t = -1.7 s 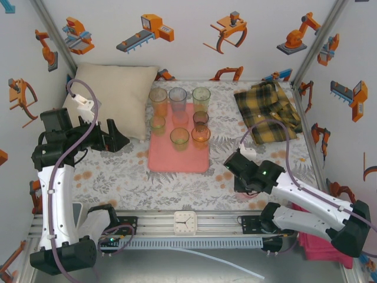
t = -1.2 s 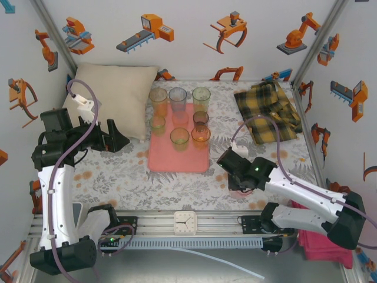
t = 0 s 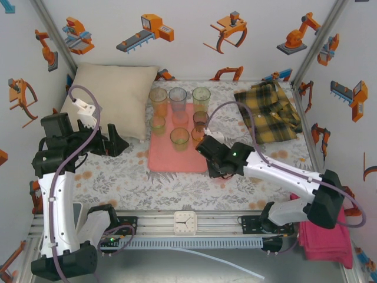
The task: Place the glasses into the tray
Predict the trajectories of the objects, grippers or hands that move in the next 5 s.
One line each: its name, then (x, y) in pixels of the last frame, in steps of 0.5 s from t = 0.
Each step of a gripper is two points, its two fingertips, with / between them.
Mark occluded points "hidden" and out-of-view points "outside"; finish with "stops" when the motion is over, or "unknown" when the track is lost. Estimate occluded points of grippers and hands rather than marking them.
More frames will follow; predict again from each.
pink glass: (221, 173) (189, 160) (170, 153) (160, 148) (157, 146) (156, 144) (156, 143) stops
robot's left gripper: (104, 130)/(124, 135) (103, 131)/(124, 135) (104, 135)/(124, 142) (104, 143)/(125, 150) (103, 146)/(125, 153) stops
robot's right gripper: (213, 163)/(214, 163) (178, 150)/(180, 150) (157, 146)/(159, 145) (149, 143)/(150, 142) (144, 141)/(145, 140) (145, 140)/(146, 139) (147, 138)/(148, 137) (146, 136)/(147, 136) (146, 137)/(148, 136) (144, 138)/(150, 134) (143, 136)/(150, 132)

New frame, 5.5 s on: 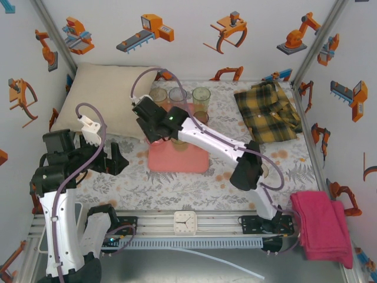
robot's left gripper: (104, 146)/(125, 153) (105, 147)/(126, 154) (106, 149)/(126, 155) (105, 149)/(125, 154) (103, 149)/(122, 152) (105, 143)/(123, 146) stops
robot's right gripper: (148, 128)/(155, 123) (179, 138)/(187, 135) (219, 153)/(227, 151) (232, 153)/(241, 152) (238, 151)/(247, 151) (240, 154)/(251, 154) (248, 158)/(258, 159) (250, 159)/(261, 161) (249, 159)/(258, 161) (249, 162)/(256, 163) (250, 162)/(255, 163)

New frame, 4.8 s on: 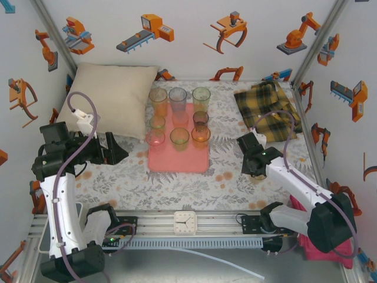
pale yellow glass: (257, 173) (257, 174) (253, 171) (247, 166) (234, 160) (205, 157) (181, 157) (166, 158) (162, 159) (159, 159) (157, 160)
robot's right gripper: (250, 162)/(255, 163) (250, 162)/(254, 163) (252, 162)/(253, 162) (251, 161)/(251, 161) (235, 149)/(236, 149) (202, 145)/(203, 145) (171, 147)/(171, 147) (158, 151)/(159, 150) (154, 152)/(154, 151) (151, 153)/(152, 153) (149, 154)/(150, 153)

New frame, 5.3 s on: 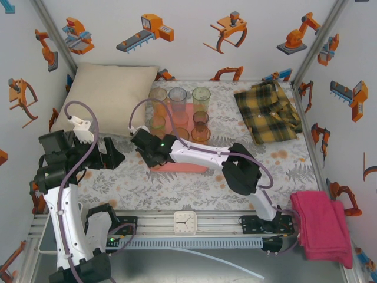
robot's right gripper: (147, 154)/(148, 153) (145, 155)/(148, 153) (144, 157)/(149, 154) (143, 157)/(149, 153) (146, 149)/(152, 145) (199, 127)/(207, 125) (239, 131)/(247, 131) (238, 135)/(246, 135) (235, 134)/(243, 134) (233, 134)/(240, 134) (232, 137)/(239, 137)

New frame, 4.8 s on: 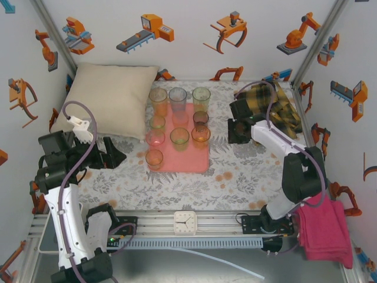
small clear glass: (241, 146) (241, 146) (240, 146) (241, 147) (242, 149) (238, 153) (227, 157) (216, 161) (199, 163) (184, 163) (179, 162)
robot's right gripper: (233, 134)/(240, 134) (233, 136)/(238, 136) (235, 136)/(237, 136) (239, 137)/(240, 137) (242, 137)/(243, 137) (236, 141)/(238, 141) (224, 146)/(226, 145) (211, 148)/(213, 148) (192, 152)/(194, 151) (175, 155)/(176, 154) (170, 156)/(171, 155)

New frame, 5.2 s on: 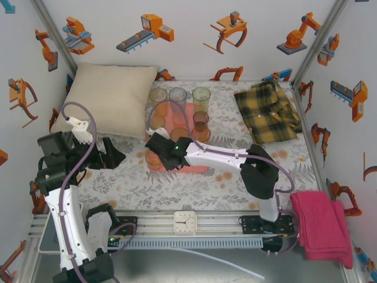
robot's left gripper: (100, 146)/(120, 147) (100, 146)/(120, 147) (100, 146)/(120, 147) (100, 146)/(120, 147) (100, 146)/(120, 147) (97, 144)/(118, 145) (85, 140)/(108, 140) (77, 139)/(99, 131) (80, 145)/(99, 135) (93, 143)/(111, 136) (96, 141)/(114, 136)
robot's right gripper: (168, 156)/(169, 155) (165, 156)/(167, 155) (164, 157)/(166, 156) (167, 157)/(170, 156) (165, 158)/(170, 154) (163, 147)/(171, 142) (198, 117)/(214, 113) (243, 122)/(268, 124) (258, 136)/(282, 140) (266, 139)/(288, 145) (269, 141)/(289, 148)

